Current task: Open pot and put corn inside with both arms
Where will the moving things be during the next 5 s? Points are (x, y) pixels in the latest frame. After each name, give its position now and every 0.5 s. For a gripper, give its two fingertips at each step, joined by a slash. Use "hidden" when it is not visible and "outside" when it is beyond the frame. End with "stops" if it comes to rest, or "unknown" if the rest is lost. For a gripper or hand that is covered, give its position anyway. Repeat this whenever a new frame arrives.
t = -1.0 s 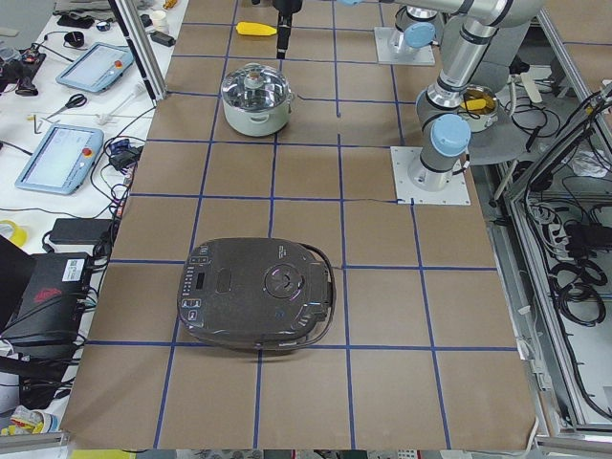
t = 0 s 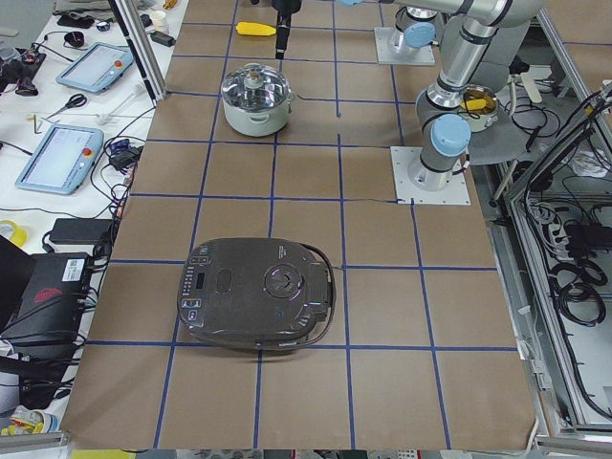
glass pot lid: (255, 86) (255, 86) (255, 86) (255, 86) (255, 86) (255, 86) (255, 86) (255, 86) (254, 82) (253, 92) (253, 126)
right gripper: (279, 59)/(279, 54) (278, 61)/(278, 55) (277, 62)/(277, 55) (274, 64)/(274, 57) (262, 74)/(263, 66) (251, 84)/(252, 75) (249, 87)/(250, 78) (251, 86)/(251, 79) (251, 80)/(251, 74) (250, 89)/(250, 84) (249, 125)/(250, 118)

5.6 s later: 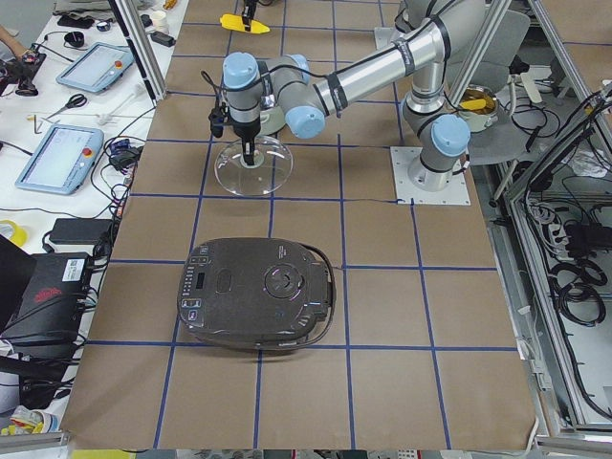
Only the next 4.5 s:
glass pot lid: (253, 165) (260, 185) (262, 190) (262, 193) stops
yellow corn cob: (244, 24) (252, 43) (255, 60) (256, 76) (257, 93) (256, 98) stops
right gripper: (249, 164)/(250, 158) (256, 185)/(257, 178) (258, 190)/(259, 182) (259, 193)/(260, 184) (260, 196)/(261, 187) (257, 156)/(258, 147) (256, 111)/(256, 102) (268, 86)/(268, 78) (280, 60)/(280, 53) (285, 59)/(285, 52)
left gripper: (247, 29)/(248, 22) (255, 48)/(256, 41) (257, 64)/(258, 56) (258, 78)/(259, 71) (259, 93)/(260, 86) outside outside outside outside outside

